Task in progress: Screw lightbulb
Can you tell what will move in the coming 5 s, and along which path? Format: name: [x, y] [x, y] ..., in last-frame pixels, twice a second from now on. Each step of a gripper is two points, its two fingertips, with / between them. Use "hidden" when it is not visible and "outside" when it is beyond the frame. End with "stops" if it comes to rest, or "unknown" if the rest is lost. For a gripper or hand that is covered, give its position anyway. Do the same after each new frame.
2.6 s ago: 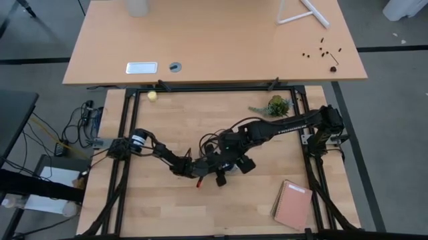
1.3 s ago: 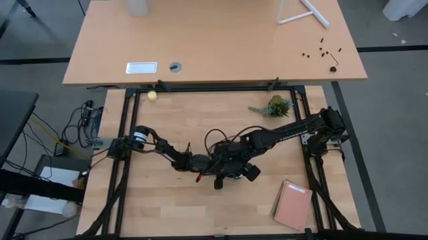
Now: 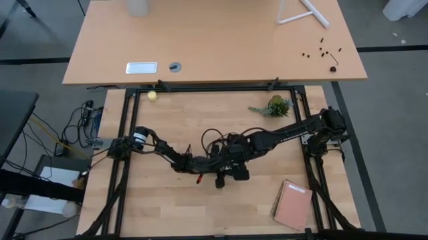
robot's right gripper: [233, 169]/[232, 157] [230, 165]/[234, 155] [226, 161]/[234, 154] [224, 164]/[232, 153] [224, 163]/[232, 150] [225, 162]/[233, 149] [224, 162]/[232, 148] [224, 158]/[232, 144] [233, 157]/[234, 141] [241, 163]/[234, 147] [244, 162]/[231, 148]

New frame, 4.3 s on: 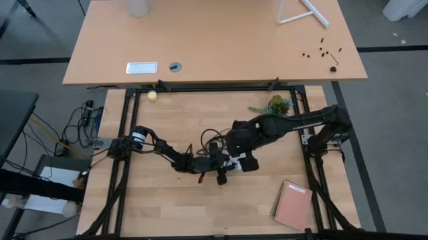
robot's right gripper: [238, 160]/[234, 144] [244, 162]/[232, 148] [242, 162]/[228, 149] [241, 162]/[228, 152] [239, 162]/[228, 152] [238, 162]/[230, 154] [236, 165]/[232, 154] [232, 164]/[233, 153] [227, 161]/[233, 152] stops

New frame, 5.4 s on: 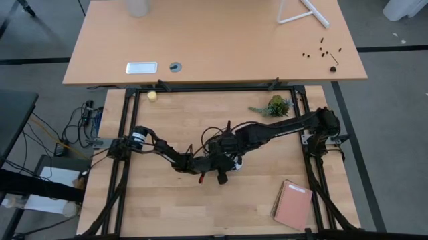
white lightbulb: hidden hidden [232, 152] [234, 156] [247, 164] [267, 171] [276, 175] [285, 177] stops
robot's left gripper: [233, 155]/[236, 162] [233, 155]/[235, 162] [233, 155]/[236, 166] [232, 156]/[236, 168] [231, 157]/[235, 168] [227, 153]/[233, 164] [241, 160]/[245, 171] stops
robot's right gripper: [225, 160]/[235, 147] [231, 158]/[238, 142] [239, 164]/[241, 146] [242, 164]/[244, 148] [240, 168]/[241, 151] [239, 168]/[240, 151] [255, 169]/[257, 153] [275, 182]/[274, 166] [285, 178]/[291, 164] [290, 179]/[300, 168] [291, 185]/[300, 174]

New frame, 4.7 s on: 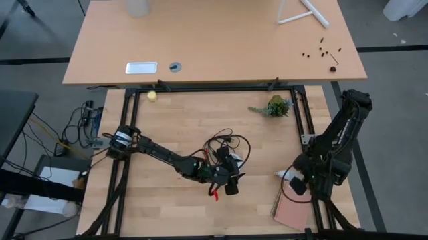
white lightbulb: [287, 175] [285, 173] [279, 168] [273, 163] [273, 161] [269, 166] [260, 171] [256, 177] [254, 175] stops
robot's left gripper: [243, 160]/[246, 172] [243, 160]/[246, 172] [242, 160]/[245, 172] [242, 160]/[245, 172] [241, 161]/[244, 172] [240, 161]/[243, 173] [240, 162]/[243, 173] [238, 172]/[241, 184] stops
robot's right gripper: [291, 183]/[300, 173] [288, 187]/[298, 177] [281, 182]/[289, 172] [278, 177]/[287, 166] [279, 170]/[287, 158] [271, 172]/[277, 161] [266, 176]/[270, 164] [260, 180]/[262, 165] [256, 188]/[255, 171] [254, 181]/[251, 165] [251, 178]/[247, 162]

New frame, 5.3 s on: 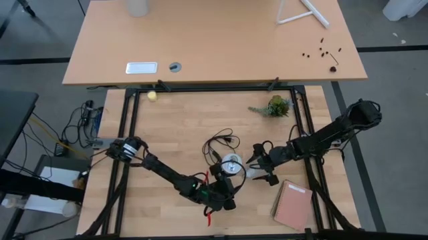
white lightbulb: [254, 173] [255, 173] [255, 174] [256, 175] [255, 175] [255, 175] [253, 175] [248, 171] [240, 163] [234, 158] [231, 159]
robot's left gripper: [236, 174]/[240, 185] [235, 174]/[239, 185] [235, 174]/[239, 185] [235, 174]/[239, 185] [235, 174]/[239, 185] [232, 171]/[238, 181] [223, 168]/[229, 177] [217, 162]/[224, 170] [223, 165]/[228, 175] [227, 158]/[230, 168] [230, 155]/[233, 166]
robot's right gripper: [252, 179]/[246, 163] [255, 178]/[250, 163] [254, 180]/[249, 165] [252, 182]/[247, 167] [250, 181]/[246, 169] [250, 181]/[246, 170] [251, 180]/[247, 170] [248, 177]/[245, 165] [246, 164]/[243, 152] [247, 161]/[244, 149] [244, 162]/[241, 150]

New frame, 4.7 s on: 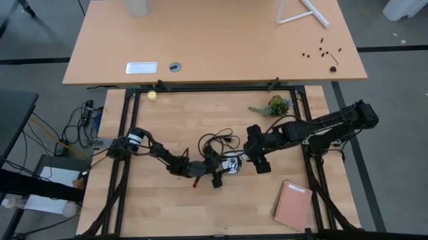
robot's left gripper: [228, 158]/[231, 168] [230, 153]/[234, 165] [236, 154]/[238, 163] [237, 153]/[239, 161] [238, 156]/[240, 163] [238, 156]/[240, 163] [238, 155]/[240, 162] [239, 160]/[240, 167] stops
robot's right gripper: [246, 161]/[244, 149] [240, 161]/[237, 150] [238, 159]/[235, 148] [239, 159]/[237, 147] [241, 161]/[238, 150] [240, 162]/[236, 151] [238, 160]/[233, 150] [240, 163]/[231, 155] [238, 165]/[231, 156] [235, 166]/[234, 154] [234, 167]/[234, 155]

